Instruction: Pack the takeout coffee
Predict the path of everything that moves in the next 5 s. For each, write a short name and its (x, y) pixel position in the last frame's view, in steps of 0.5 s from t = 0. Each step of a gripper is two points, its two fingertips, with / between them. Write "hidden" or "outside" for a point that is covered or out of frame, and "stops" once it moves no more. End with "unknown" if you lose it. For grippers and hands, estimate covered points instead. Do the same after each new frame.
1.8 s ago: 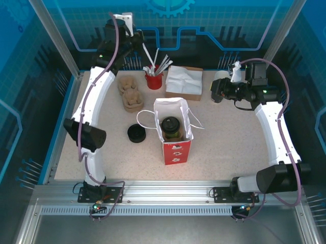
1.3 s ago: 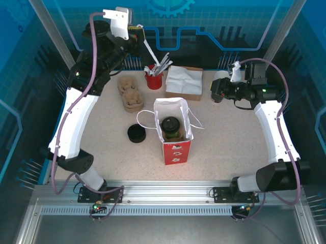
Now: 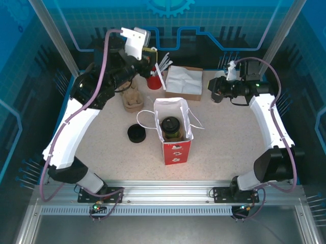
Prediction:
white wrapped straw: (159, 73) (160, 110) (167, 128) (170, 133) (174, 132) (178, 132) stops
robot's left gripper: (153, 52)/(155, 52) (156, 88)/(157, 89) (164, 109)/(166, 110) (164, 116)/(169, 119) (156, 112)/(164, 117) (150, 110)/(161, 116) (149, 111)/(160, 117) (149, 113)/(161, 118) stops
robot's right gripper: (207, 87)/(211, 88) (197, 82)/(201, 83) (188, 80)/(192, 81) (185, 83)/(189, 84) (182, 81)/(187, 82) (180, 81)/(187, 81) (179, 82)/(188, 81) (178, 82)/(188, 81) (182, 83)/(188, 82) (183, 83)/(185, 82) (183, 76)/(184, 76)

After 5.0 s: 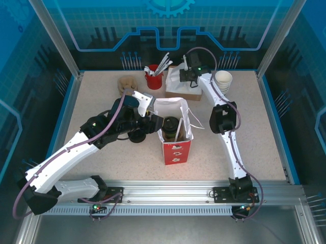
white paper napkin: (184, 79) (186, 60) (186, 48) (182, 56) (170, 79) (166, 93) (164, 107) (168, 115) (170, 122) stops
robot's left gripper: (150, 113)/(162, 119) (150, 113)/(162, 118) (147, 111)/(160, 115) (143, 109)/(156, 111) (146, 115)/(157, 115) (150, 116)/(158, 116) (151, 116)/(157, 116) (153, 117)/(157, 116) stops
robot's right gripper: (183, 76)/(184, 76) (186, 59)/(186, 59) (190, 42)/(191, 42) (189, 54)/(189, 54) (175, 77)/(175, 77) (171, 89)/(171, 89) (167, 106)/(167, 106) (170, 113)/(170, 113) (172, 118)/(172, 118) (174, 118)/(175, 118) (176, 119)/(176, 119)

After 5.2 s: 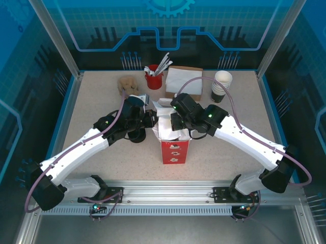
robot's left gripper: (155, 116)/(156, 116) (155, 116)/(157, 116) (155, 116)/(157, 116) (156, 116)/(157, 115) (156, 116)/(157, 115) (154, 116)/(159, 115) (155, 111)/(164, 109) (152, 98)/(162, 98) (106, 97)/(126, 94) (94, 120)/(112, 115) (98, 118)/(115, 115)
robot's right gripper: (176, 119)/(176, 119) (178, 121)/(178, 121) (175, 121)/(178, 121) (171, 114)/(176, 113) (169, 118)/(172, 117) (169, 115)/(173, 114) (172, 101)/(177, 100) (194, 90)/(200, 89) (222, 101)/(236, 103) (223, 115)/(241, 118) (218, 113)/(236, 114)

